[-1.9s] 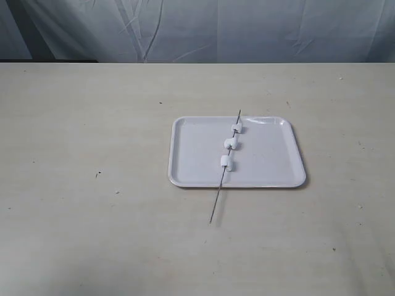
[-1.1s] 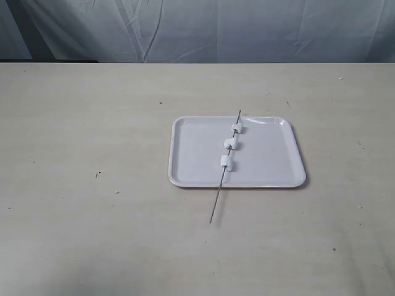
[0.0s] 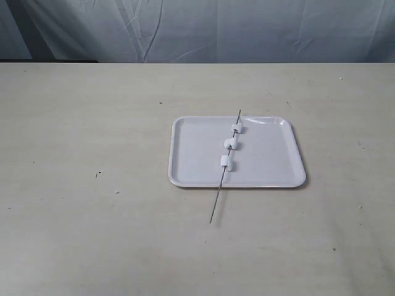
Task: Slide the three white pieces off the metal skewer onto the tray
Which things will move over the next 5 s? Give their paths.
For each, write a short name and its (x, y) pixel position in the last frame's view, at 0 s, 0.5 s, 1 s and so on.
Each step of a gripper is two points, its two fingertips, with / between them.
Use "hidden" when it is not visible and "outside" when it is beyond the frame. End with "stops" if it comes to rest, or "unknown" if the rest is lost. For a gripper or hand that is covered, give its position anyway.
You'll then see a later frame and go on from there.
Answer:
metal skewer: (225, 166) (225, 166) (225, 166) (225, 166) (225, 166) (225, 166) (225, 166) (225, 166) (225, 166) (216, 163) (213, 161)
white piece 2: (231, 144) (231, 144) (231, 144) (231, 144) hidden hidden hidden hidden hidden (213, 138) (209, 137)
white piece 3: (226, 163) (226, 163) (226, 163) (226, 163) (226, 163) hidden hidden hidden hidden hidden (211, 156)
robot's left gripper: outside outside outside/(23, 80) (90, 141)/(110, 137) (88, 126)/(108, 117) (84, 128)/(105, 120) (86, 128)/(107, 121) (87, 129)/(108, 122) (89, 130)/(109, 122) stops
robot's right gripper: outside outside (394, 125)/outside (264, 121)/(287, 133) (196, 166)/(221, 173) (203, 188)/(231, 192) (194, 203)/(221, 206) (196, 205)/(220, 209) (201, 201)/(214, 203) (208, 201)/(209, 201) (212, 200)/(213, 200)

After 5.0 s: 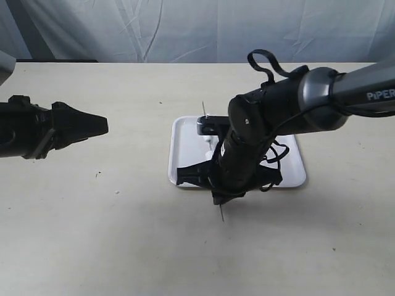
metal skewer: (213, 161) (239, 157) (265, 158) (254, 155) (248, 156) (245, 156) (245, 153) (247, 151) (251, 156) (254, 161) (257, 165)
white piece 1: hidden (218, 96) (237, 76) (232, 71) (226, 71) (223, 70) (224, 67) (226, 62) (227, 60) (219, 86) (211, 113)
white piece 2: (209, 137) (225, 121) (248, 111) (239, 106) (233, 106) (230, 106) (231, 104) (234, 103) (241, 113) (244, 116) (247, 119)
white piece 3: (211, 156) (237, 150) (263, 153) (252, 149) (246, 151) (243, 151) (243, 149) (246, 150) (253, 159) (255, 161) (257, 163)
robot's left gripper: (90, 132)/(110, 125) (119, 106)/(131, 95) (218, 87)/(226, 68) (223, 77)/(232, 59) (223, 78)/(232, 60) (224, 75)/(230, 63) (226, 72)/(228, 67) (226, 66)/(227, 65) (225, 48)/(226, 47) (197, 59)/(198, 58) (194, 150)/(195, 150)
robot's right gripper: (212, 200)/(213, 200) (247, 207)/(248, 207) (277, 228)/(278, 227) (263, 225)/(264, 225) (255, 228)/(256, 227) (252, 228)/(253, 228) (252, 228)/(253, 228) (252, 228)/(253, 227) (257, 244)/(259, 243) (262, 261)/(263, 261) (259, 241)/(260, 241)

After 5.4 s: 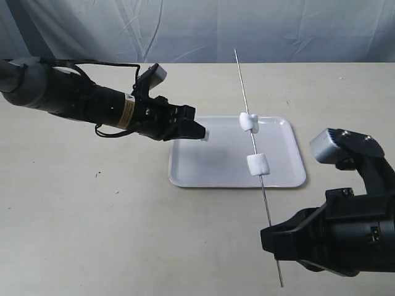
metal skewer: (259, 168) (259, 167) (260, 155) (260, 139) (256, 120) (251, 119) (248, 125) (248, 125) (238, 135) stops
white piece 1: (204, 134) (211, 153) (214, 159) stops
white piece 2: (249, 122) (249, 122) (252, 113) (256, 102) (254, 86) (250, 80) (246, 79) (244, 80) (233, 89) stops
white piece 3: (258, 165) (258, 164) (259, 154) (260, 141) (255, 124) (251, 122) (248, 126) (248, 127) (238, 136) stops
robot's left gripper: (204, 136)/(205, 136) (206, 154)/(213, 152) (209, 128)/(217, 117) (219, 100)/(228, 90) (229, 95)/(239, 85) (248, 95)/(259, 84) (243, 99)/(255, 91) (228, 92)/(240, 83) (229, 82)/(239, 73) (229, 89)/(239, 80) (229, 90)/(239, 82)
robot's right gripper: (259, 239)/(260, 239) (258, 238)/(259, 238) (258, 226)/(259, 226) (256, 207)/(257, 207) (249, 189)/(250, 189) (242, 183)/(243, 183) (241, 189)/(242, 189) (242, 189)/(243, 190) (234, 201)/(235, 201) stops

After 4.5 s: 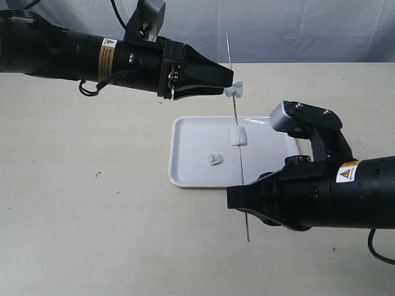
metal skewer: (238, 135) (238, 134) (236, 135) (233, 133) (230, 126) (230, 123) (235, 134) (238, 135) (244, 141) (250, 149) (257, 184)
white piece 2: (233, 89) (234, 88) (233, 88) (230, 86) (229, 78) (230, 73) (231, 73) (233, 57) (235, 53) (237, 45) hidden
white piece 3: (238, 136) (237, 134) (236, 135) (233, 133) (230, 128) (231, 127) (237, 142) (240, 144) (246, 151) (253, 159) (257, 188)
robot's left gripper: (229, 89)/(239, 80) (229, 90)/(239, 82) (230, 90)/(239, 82) (228, 95)/(238, 87) (232, 89)/(236, 85) (235, 84)/(236, 82) (236, 82)/(237, 81) (238, 64)/(239, 63) (240, 60)/(241, 59) (243, 51)/(243, 49) (239, 37)/(240, 36)
robot's right gripper: (234, 200)/(235, 200) (233, 198)/(234, 198) (231, 199)/(232, 199) (229, 200)/(231, 201) (224, 192)/(225, 192) (224, 194)/(225, 194) (231, 211)/(232, 211) (233, 215)/(234, 215) (243, 226)/(244, 226) (250, 235)/(251, 234) (251, 235)/(252, 235)

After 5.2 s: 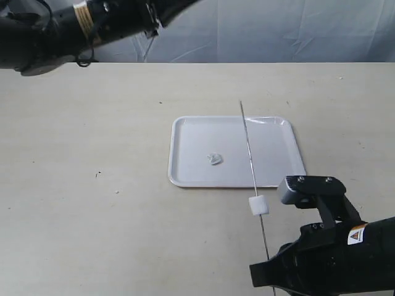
metal skewer: (259, 205) (261, 192) (263, 181) (266, 171) (257, 146) (254, 142) (253, 145) (252, 147) (257, 132) (246, 120) (242, 128)
white piece 2: hidden (196, 67) (203, 118) (205, 140) (201, 139) (216, 139) (209, 139) (225, 135) (237, 135) (234, 123) (233, 128)
white piece 3: (259, 205) (261, 192) (264, 182) (266, 174) (257, 150) (254, 147) (253, 149) (252, 151) (257, 140) (246, 128) (241, 136)
robot's left gripper: outside (207, 54)/(207, 53) (205, 123)/(206, 123) (200, 148)/(206, 148) (194, 146)/(205, 144) (211, 144)/(222, 143) (206, 134)/(216, 133) (222, 141)/(230, 140) (236, 150)/(242, 151) (236, 131)/(241, 130) (235, 133)/(240, 132)
robot's right gripper: (256, 269)/(257, 269) (256, 262)/(257, 262) (256, 246)/(257, 246) (256, 238)/(257, 238) (244, 210)/(245, 210) (242, 210)/(243, 210) (242, 213)/(243, 213) (241, 215)/(243, 215) (244, 203)/(245, 203) (236, 190)/(237, 190) (229, 195)/(230, 195)

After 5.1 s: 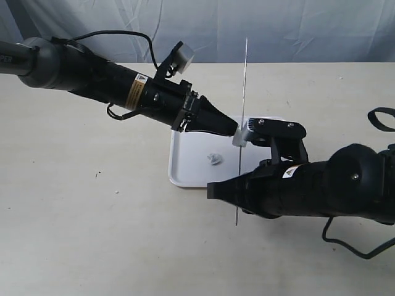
metal skewer: (241, 131) (243, 126) (254, 118) (241, 103) (239, 97) (240, 97) stops
white piece 2: (233, 129) (228, 131) (251, 141) stops
white piece 3: (240, 138) (243, 134) (252, 127) (241, 114) (239, 107) stops
robot's left gripper: (234, 133)/(240, 132) (231, 130)/(237, 130) (210, 109)/(217, 111) (229, 106)/(233, 104) (230, 92)/(234, 89) (245, 103)/(249, 101) (234, 95)/(239, 93) (226, 108)/(236, 104) (237, 108)/(248, 106) (241, 109)/(252, 109) (240, 113)/(250, 113)
robot's right gripper: (229, 196)/(230, 196) (230, 191)/(231, 191) (239, 176)/(240, 176) (231, 169)/(232, 169) (231, 166)/(232, 166) (230, 166)/(232, 166) (231, 165)/(232, 165) (232, 157)/(233, 157) (232, 160)/(233, 160) (229, 165)/(230, 165) (229, 162)/(230, 162)

